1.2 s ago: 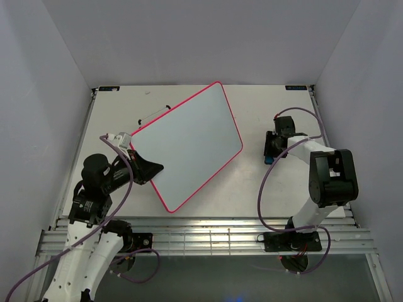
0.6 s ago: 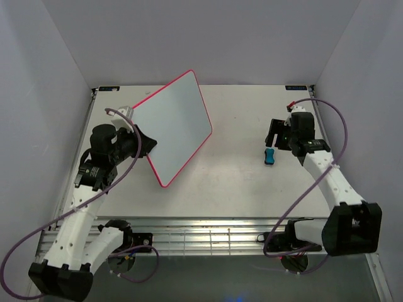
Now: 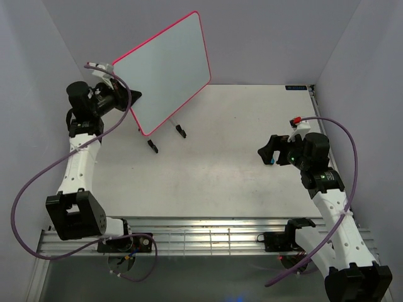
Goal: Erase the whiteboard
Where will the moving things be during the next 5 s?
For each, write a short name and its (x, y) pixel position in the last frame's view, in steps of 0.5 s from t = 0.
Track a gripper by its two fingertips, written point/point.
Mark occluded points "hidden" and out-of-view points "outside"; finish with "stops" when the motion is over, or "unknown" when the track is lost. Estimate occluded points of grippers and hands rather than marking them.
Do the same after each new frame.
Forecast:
pink-framed whiteboard: (166, 72) (154, 82) (160, 89) (155, 94) (155, 99) (155, 99) (156, 101) (156, 106) (155, 109) (152, 110) (149, 111)
robot's left gripper: (140, 91)/(140, 92) (126, 99)/(127, 99) (129, 103)/(129, 103) (125, 107)/(125, 107) (125, 112)/(125, 112) (122, 112)/(123, 112) (125, 114)/(125, 114) (123, 116)/(123, 116) (124, 123)/(124, 123) (121, 126)/(121, 127) (116, 126)/(119, 128)
robot's right gripper: (259, 150)/(278, 148) (258, 151)/(275, 148) (257, 151)/(274, 148) (257, 152)/(274, 147) (255, 153)/(271, 148) (253, 153)/(269, 148) stops

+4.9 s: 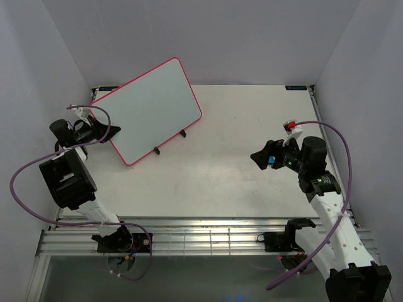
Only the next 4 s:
robot's left gripper: (116, 126)/(119, 127) (111, 125)/(120, 128) (105, 122)/(117, 124) (84, 124)/(101, 117) (130, 134)/(150, 130) (105, 146)/(127, 140) (106, 152)/(128, 146) (104, 155)/(127, 150) (102, 156)/(125, 149)
robot's right gripper: (252, 155)/(267, 150) (251, 155)/(266, 150) (250, 155)/(265, 150) (253, 153)/(270, 151) (262, 149)/(280, 147) (272, 139)/(293, 139) (276, 145)/(298, 144) (281, 150)/(304, 150) (284, 151)/(308, 151)

